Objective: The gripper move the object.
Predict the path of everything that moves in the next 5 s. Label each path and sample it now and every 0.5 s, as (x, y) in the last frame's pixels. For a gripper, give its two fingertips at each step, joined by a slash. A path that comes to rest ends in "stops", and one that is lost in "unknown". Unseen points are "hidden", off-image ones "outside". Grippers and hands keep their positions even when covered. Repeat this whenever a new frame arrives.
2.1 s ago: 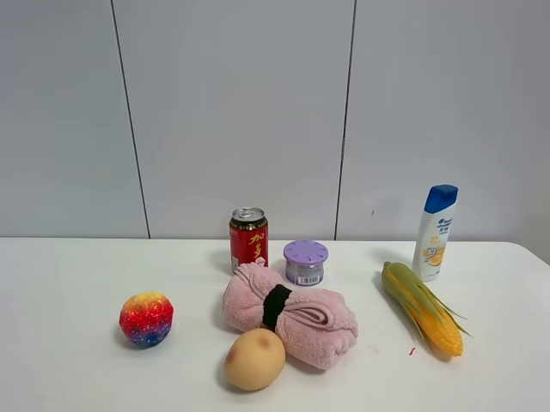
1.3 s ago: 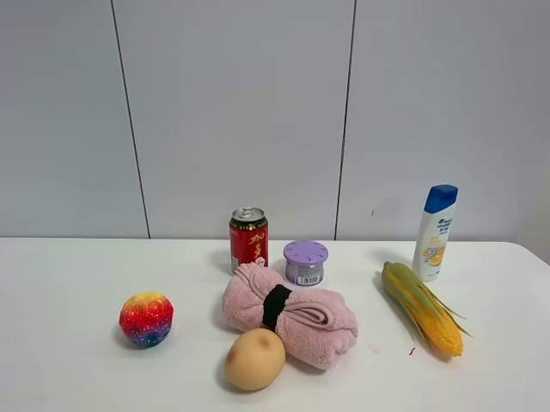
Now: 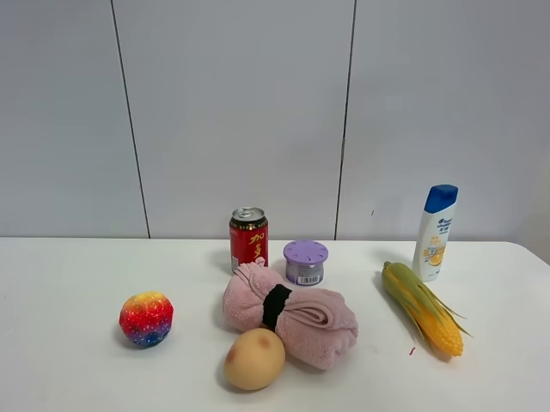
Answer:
rainbow speckled ball: (146, 318) (146, 318) (146, 318) (146, 318) (146, 318) (146, 318) (146, 318) (146, 318) (146, 318) (148, 316) (153, 310)
black robot gripper: outside outside outside (110, 123)/(185, 101) (88, 228)/(149, 193) (77, 292)/(134, 254) (86, 311)/(141, 273) (93, 318)/(147, 281) (93, 331)/(147, 292) (104, 340)/(154, 299) (119, 331)/(167, 292)

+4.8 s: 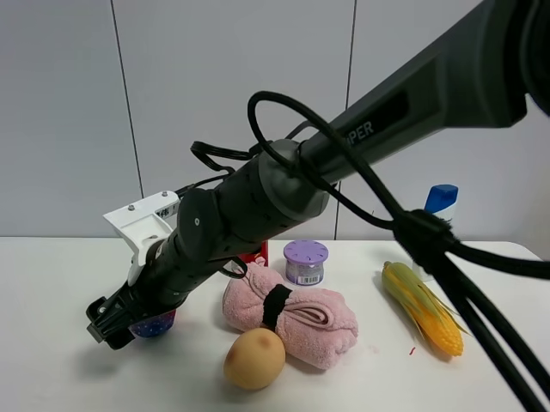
rainbow speckled ball: (150, 311) (157, 308) (155, 306) (162, 300) (158, 290) (133, 215) (211, 125) (293, 159) (375, 197) (421, 264) (424, 303)
black robot gripper: (112, 338)/(161, 298) (129, 322)/(176, 286) (140, 341)/(182, 301) (139, 312)/(178, 291) (137, 300)/(174, 282) (98, 232)/(149, 204) (167, 148)/(239, 124) (250, 182)/(320, 156) (334, 222)/(402, 192) (383, 288)/(445, 257) (391, 323)/(445, 294)

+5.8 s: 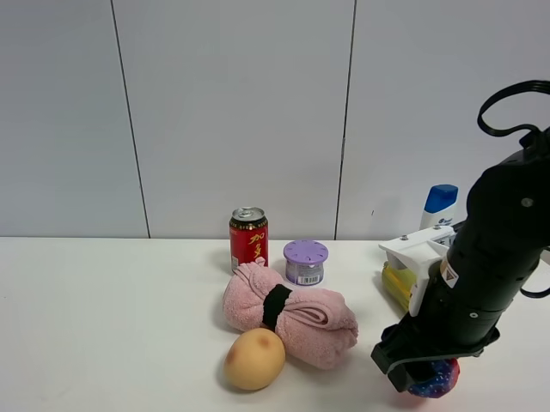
rainbow speckled ball: (427, 366) (418, 349) (411, 350) (408, 354) (406, 355) stops
black robot gripper: (404, 378)/(445, 353) (395, 361)/(436, 337) (388, 362)/(429, 338) (386, 367)/(426, 342) (380, 370)/(431, 341) (383, 338)/(445, 307) (404, 270)/(470, 245) (448, 200)/(520, 182) (510, 108)/(546, 89) outside outside

